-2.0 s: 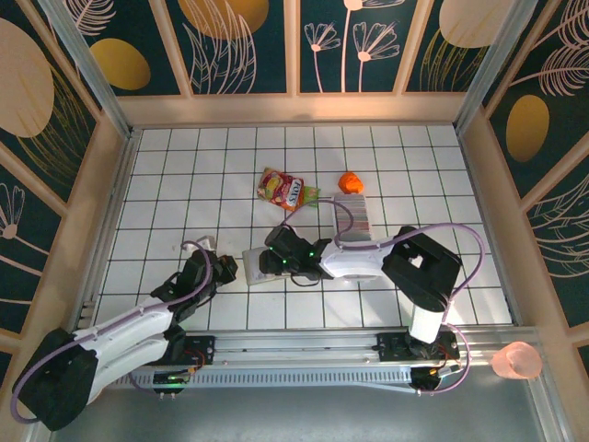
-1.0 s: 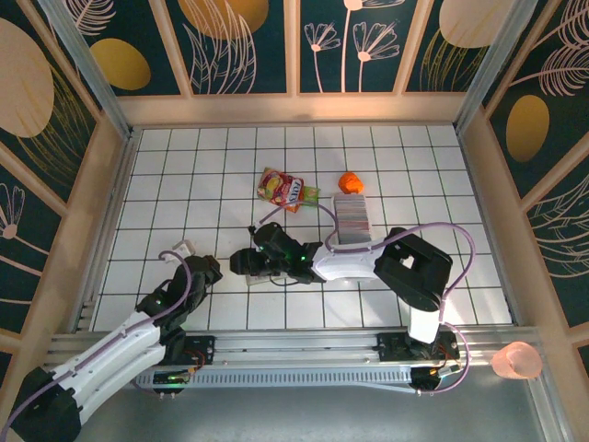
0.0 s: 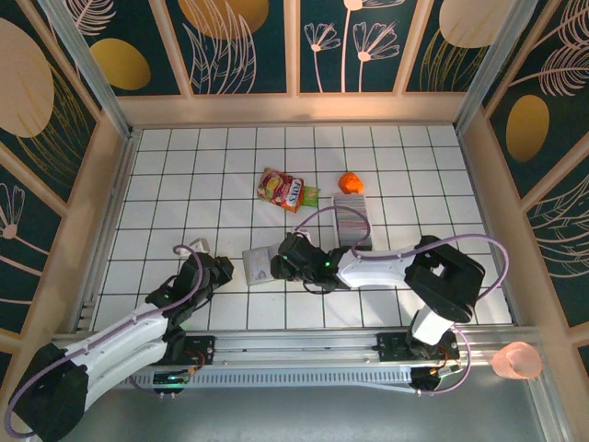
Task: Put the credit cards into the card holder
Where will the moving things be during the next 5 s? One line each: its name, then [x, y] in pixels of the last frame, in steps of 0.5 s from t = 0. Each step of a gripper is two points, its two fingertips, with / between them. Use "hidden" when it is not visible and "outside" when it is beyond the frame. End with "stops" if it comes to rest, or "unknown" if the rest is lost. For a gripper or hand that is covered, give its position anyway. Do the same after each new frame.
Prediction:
robot's left gripper: [227, 262]/[228, 261] [227, 261]/[229, 260] [223, 255]/[224, 255] [224, 250]/[224, 250] [244, 229]/[244, 229] [254, 225]/[254, 225] [254, 226]/[254, 226] [240, 214]/[240, 214] [251, 222]/[251, 222] [253, 247]/[253, 247] [249, 258]/[249, 258]
robot's right gripper: [277, 266]/[292, 266] [270, 265]/[286, 266] [256, 266]/[271, 266] [248, 270]/[262, 270] [246, 271]/[259, 271] [240, 271]/[253, 271] [240, 272]/[255, 271] [233, 275]/[247, 271] [228, 279]/[240, 270] [299, 260]/[310, 238] [357, 257]/[359, 228]

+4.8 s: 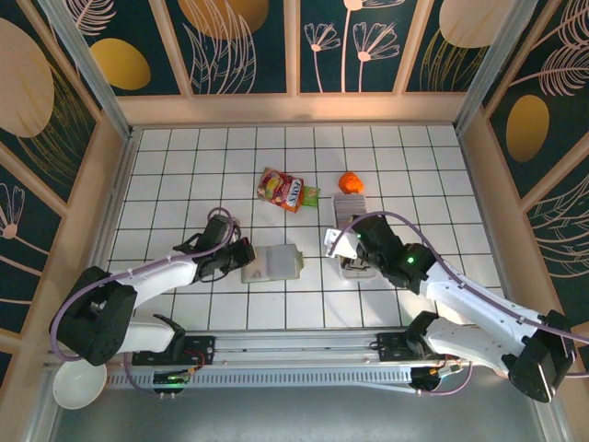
black credit card: hidden hidden hidden hidden hidden hidden hidden hidden [360, 262] [317, 245] [332, 241]
robot's left gripper: [252, 254]/[252, 254] [248, 260]/[248, 260] [248, 260]/[248, 260] [248, 259]/[248, 259] [248, 259]/[248, 259] [249, 259]/[249, 259] [249, 259]/[249, 259] [249, 259]/[249, 259] [247, 257]/[247, 257] [237, 261]/[242, 259] [236, 261]/[240, 260]
robot's right gripper: [344, 252]/[351, 225] [356, 257]/[355, 229] [352, 251]/[349, 230] [353, 248]/[351, 231] [354, 258]/[350, 233] [354, 250]/[352, 238] [355, 246]/[354, 240] [358, 249]/[358, 249] [344, 243]/[344, 243] [316, 234]/[316, 234] [331, 215]/[331, 215]

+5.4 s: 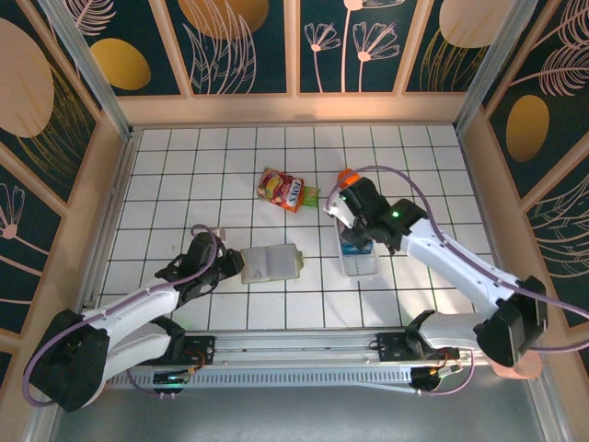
black credit card: [355, 240] [364, 261] [363, 259] [364, 262] [360, 261] [359, 259] hidden hidden hidden hidden hidden
robot's right gripper: [354, 225]/[354, 225] [356, 252]/[356, 252] [355, 248]/[355, 248] [360, 257]/[358, 241] [357, 247]/[356, 230] [359, 251]/[356, 219] [358, 250]/[352, 218] [358, 250]/[350, 220] [359, 241]/[351, 215] [359, 238]/[354, 223] [358, 234]/[357, 230]

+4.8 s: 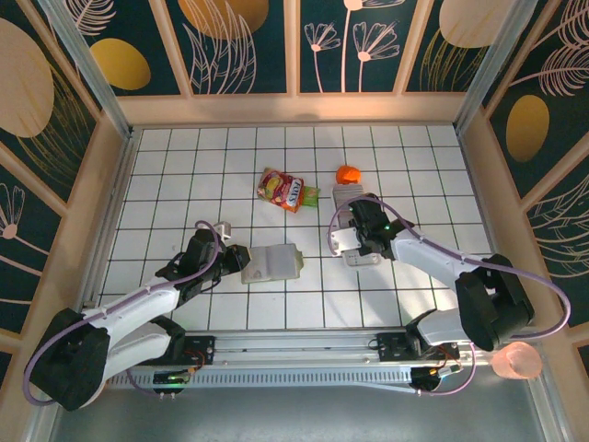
black credit card: hidden hidden hidden [356, 238] [326, 244] [276, 255] [276, 259] [272, 259] [268, 261] [265, 262] [263, 262]
robot's left gripper: [246, 253]/[248, 253] [246, 253]/[248, 253] [246, 253]/[248, 253] [245, 252]/[248, 251] [242, 255]/[245, 254] [240, 262]/[247, 259] [240, 265]/[247, 262] [238, 266]/[244, 264] [239, 268]/[242, 267] stops
robot's right gripper: [359, 235]/[356, 226] [358, 234]/[358, 232] [361, 240]/[361, 240] [364, 238]/[364, 238] [299, 231]/[299, 231] [281, 255]/[281, 255] [280, 259]/[280, 259] [276, 259]/[276, 259] [275, 261]/[275, 261] [270, 262]/[270, 262] [270, 261]/[270, 261]

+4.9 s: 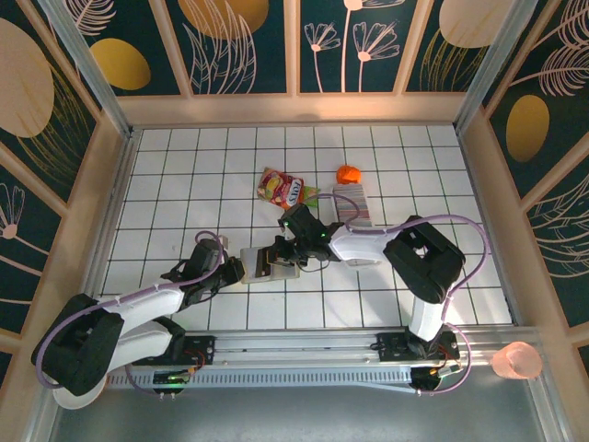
black credit card: [263, 262] [261, 262] [260, 262] [259, 262] [259, 262] [256, 265] [253, 268] [253, 268] [253, 268] [255, 267] hidden
robot's left gripper: [240, 269]/[242, 268] [240, 269]/[242, 268] [240, 268]/[242, 268] [238, 267]/[241, 266] [234, 266]/[242, 263] [234, 268]/[242, 265] [234, 268]/[242, 265] [233, 270]/[242, 266] [235, 270]/[243, 266] [239, 268]/[247, 263] [256, 263]/[263, 258]
robot's right gripper: [270, 261]/[270, 261] [271, 259]/[279, 260] [267, 261]/[274, 261] [258, 261]/[264, 261] [262, 257]/[269, 257] [260, 261]/[266, 261] [256, 261]/[266, 261] [268, 260]/[268, 260] [269, 260]/[269, 260] [270, 260]/[270, 260] [274, 258]/[274, 258]

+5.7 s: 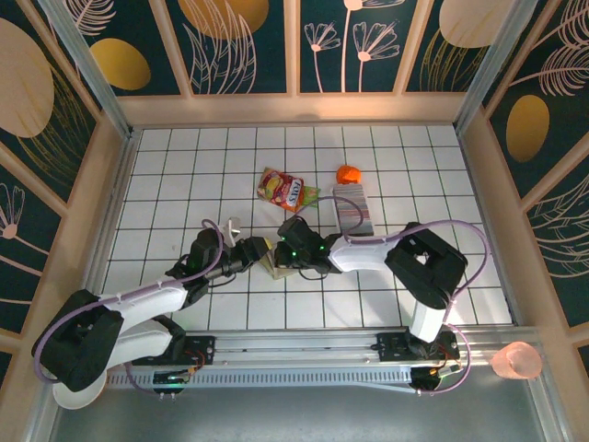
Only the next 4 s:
robot's left gripper: [266, 249]/[270, 245] [276, 242]/[280, 239] [287, 239]/[290, 237] [271, 223]/[273, 222] [251, 239]/[251, 239] [270, 249]/[270, 249] [274, 254]/[274, 254] [277, 253]/[277, 253] [278, 252]/[278, 252]
robot's right gripper: [279, 257]/[279, 257] [297, 248]/[300, 248] [308, 248]/[315, 248] [308, 250]/[316, 250] [304, 246]/[313, 246] [299, 243]/[309, 242] [298, 245]/[306, 244] [299, 246]/[304, 246] [301, 244]/[301, 244]

